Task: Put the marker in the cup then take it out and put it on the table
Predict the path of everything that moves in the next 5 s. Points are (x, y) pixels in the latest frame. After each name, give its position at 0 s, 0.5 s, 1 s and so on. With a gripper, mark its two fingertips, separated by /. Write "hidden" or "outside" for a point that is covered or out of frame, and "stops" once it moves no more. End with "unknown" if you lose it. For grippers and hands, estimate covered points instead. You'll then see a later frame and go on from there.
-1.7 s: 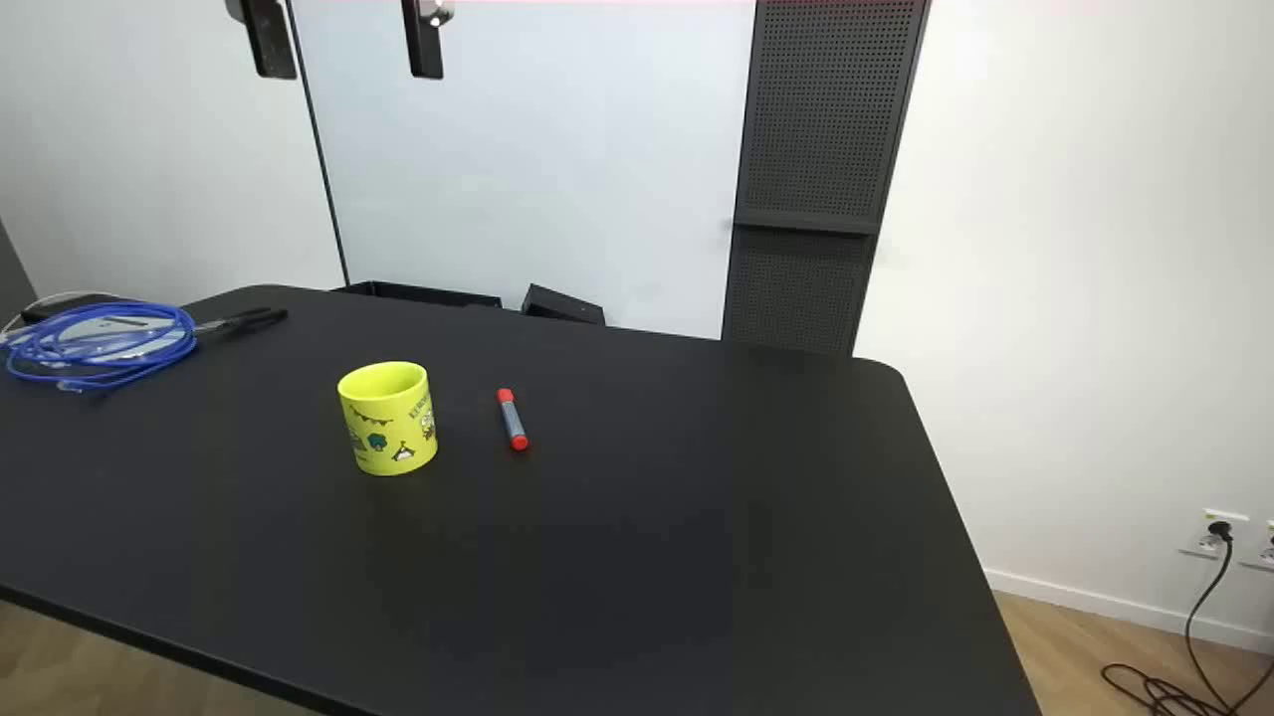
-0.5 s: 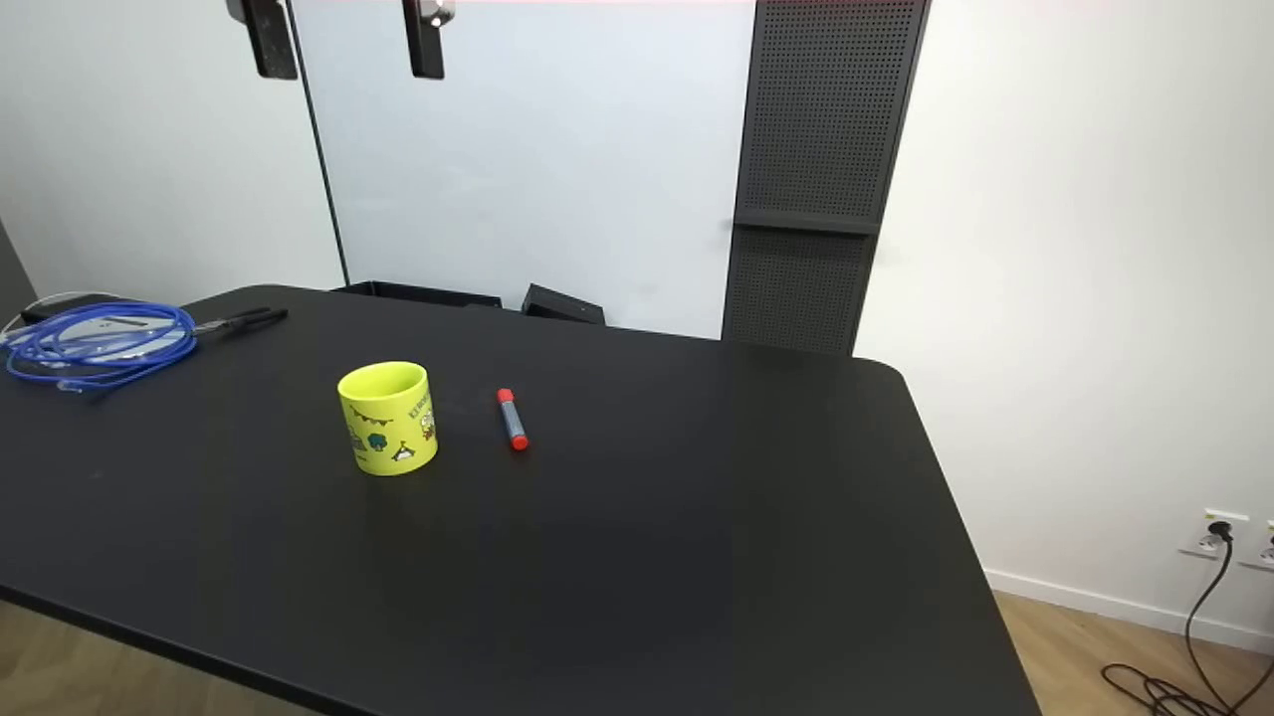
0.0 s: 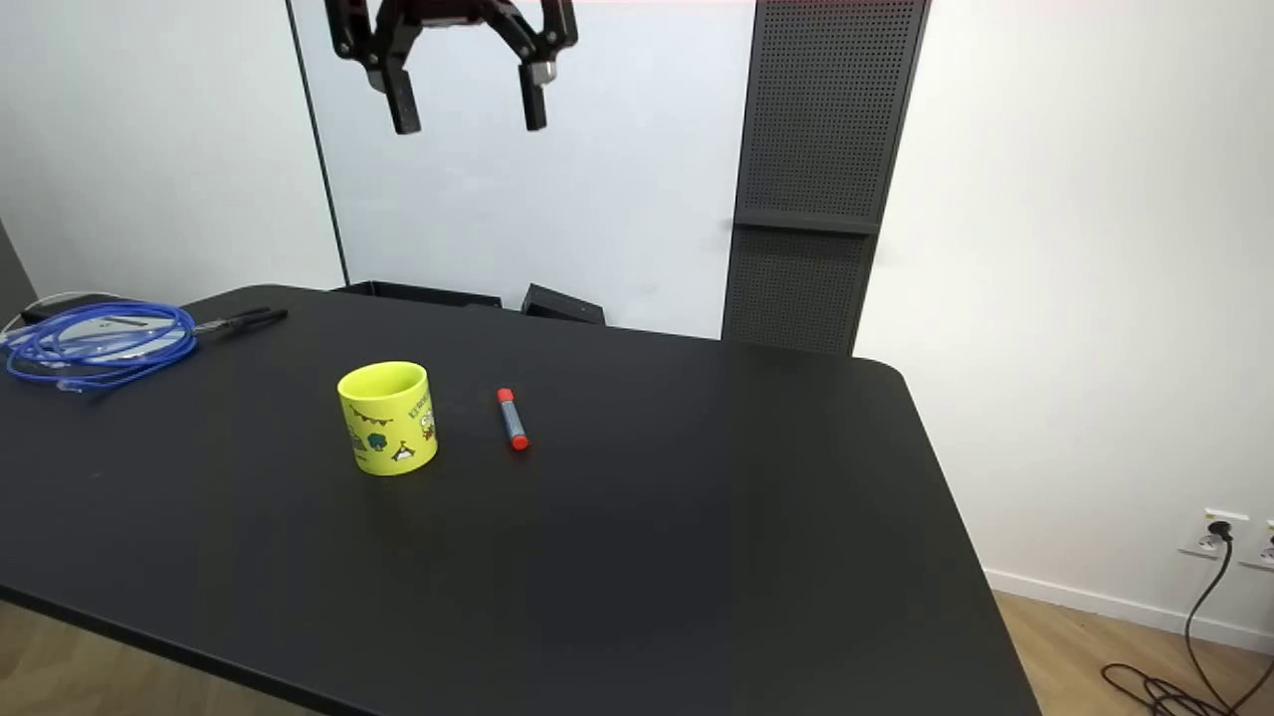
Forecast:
gripper: (533, 126)/(416, 130) (547, 188)/(441, 195) (553, 198)/(453, 208) (559, 210)/(468, 227) (546, 244)/(471, 261) (546, 268)/(475, 283) (539, 318)/(469, 331) (548, 363)/(477, 374) (550, 381)/(481, 392) (550, 401)/(484, 411) (539, 417)/(507, 423)

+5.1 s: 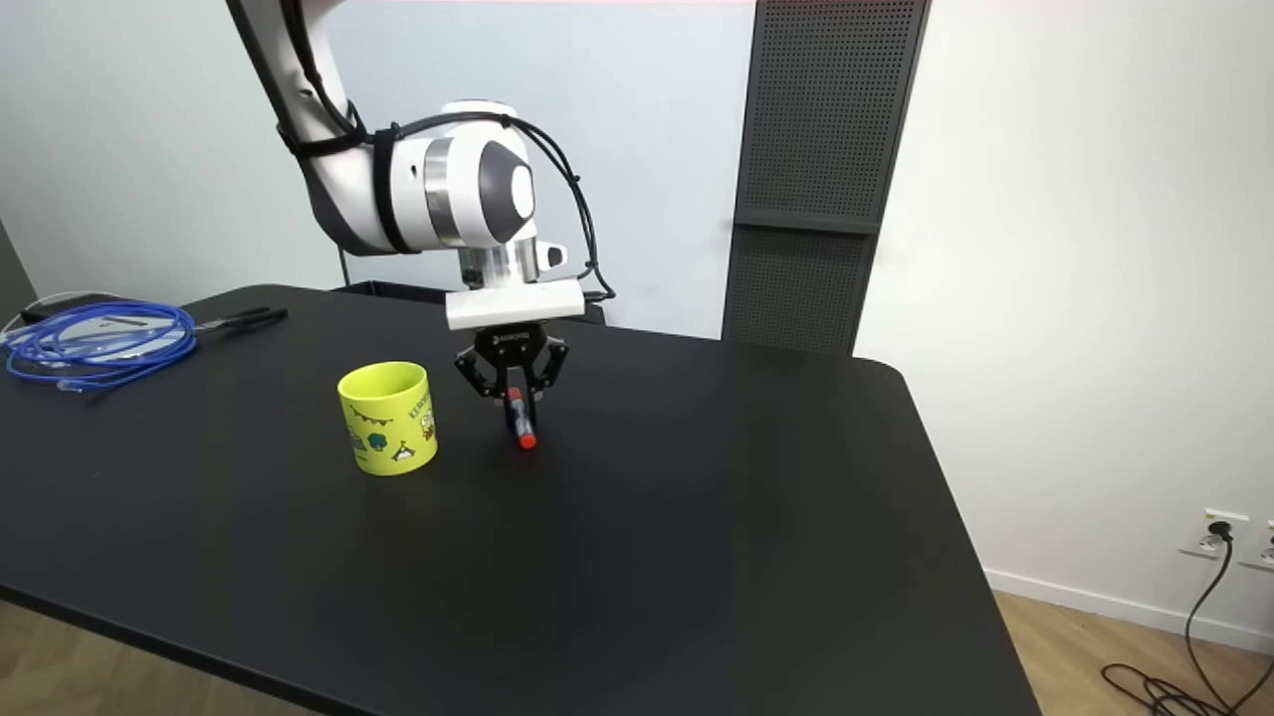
grey marker with red ends: (520, 418) (527, 367) (534, 316) (472, 315) (411, 315) (377, 336) (377, 348) stops
gripper: (532, 419)/(510, 423) (536, 412)/(520, 414) (544, 322)/(526, 325) (475, 276)/(453, 280) (415, 310)/(392, 314) (388, 352)/(365, 356) (388, 354)/(365, 359) (398, 358)/(376, 362) stops

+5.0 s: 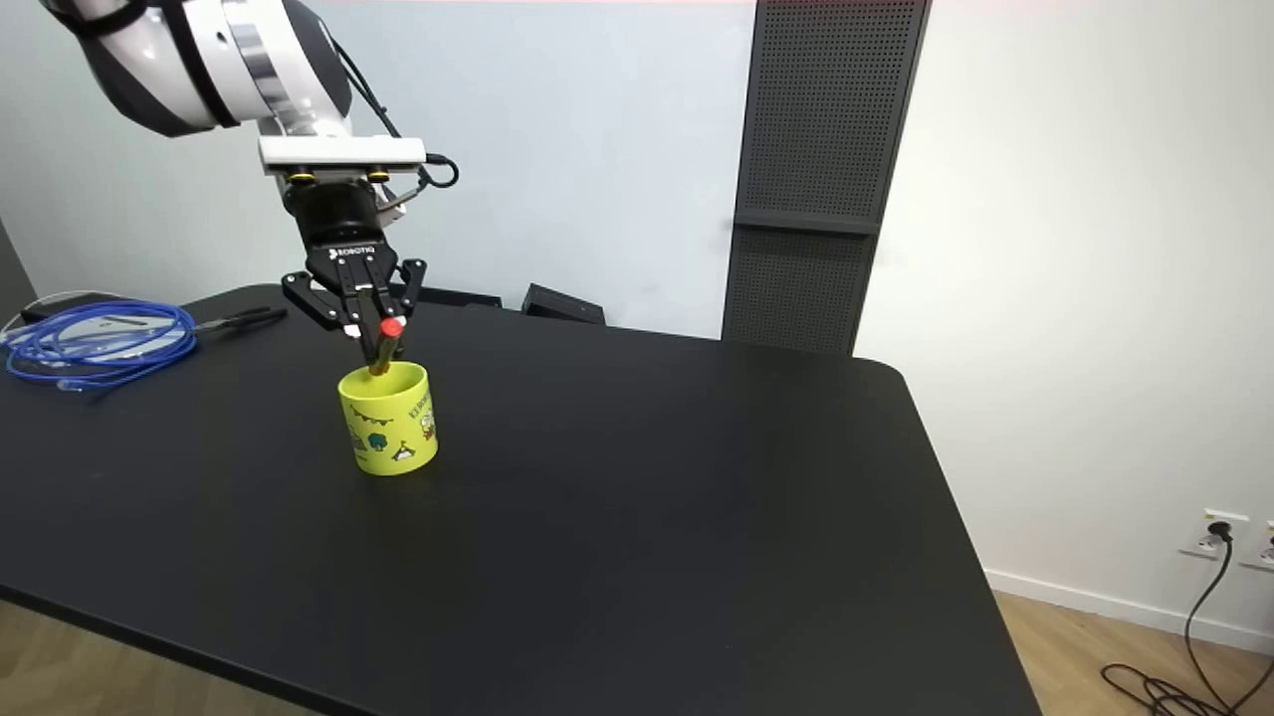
grey marker with red ends: (384, 354) (388, 389) (398, 404) (398, 404) (398, 404) (398, 404) (398, 404) (398, 403) (401, 392) (403, 381) (412, 357)
gripper: (395, 359)/(374, 363) (405, 358)/(364, 366) (425, 343)/(344, 361) (423, 291)/(338, 308) (432, 262)/(336, 274) (463, 298)/(374, 315) (455, 338)/(365, 355) (443, 370)/(361, 386) (419, 388)/(383, 395) (414, 379)/(393, 383) (420, 324)/(398, 329)

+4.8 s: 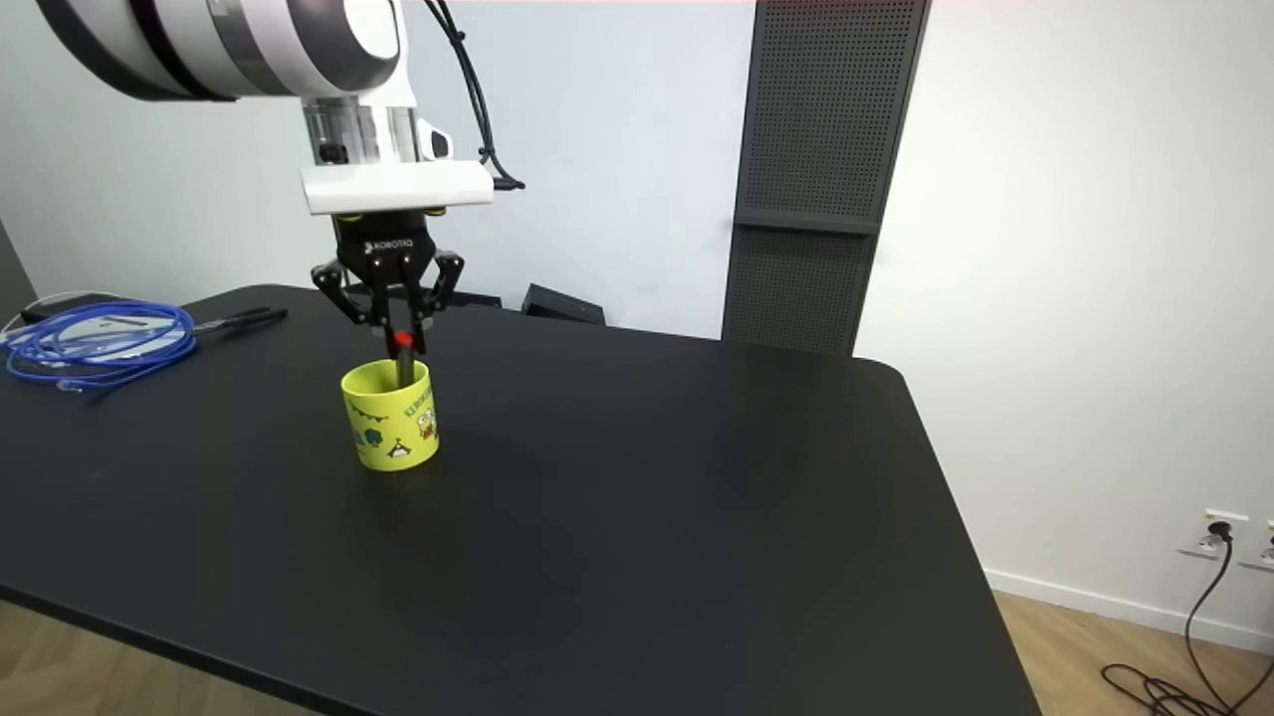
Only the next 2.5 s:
grey marker with red ends: (404, 374) (425, 332) (446, 289) (455, 295) (471, 328) (487, 348)
gripper: (418, 353)/(396, 357) (423, 278)/(401, 283) (456, 241)/(433, 245) (468, 277)/(446, 279) (485, 315)/(463, 317) (504, 336)/(484, 337)

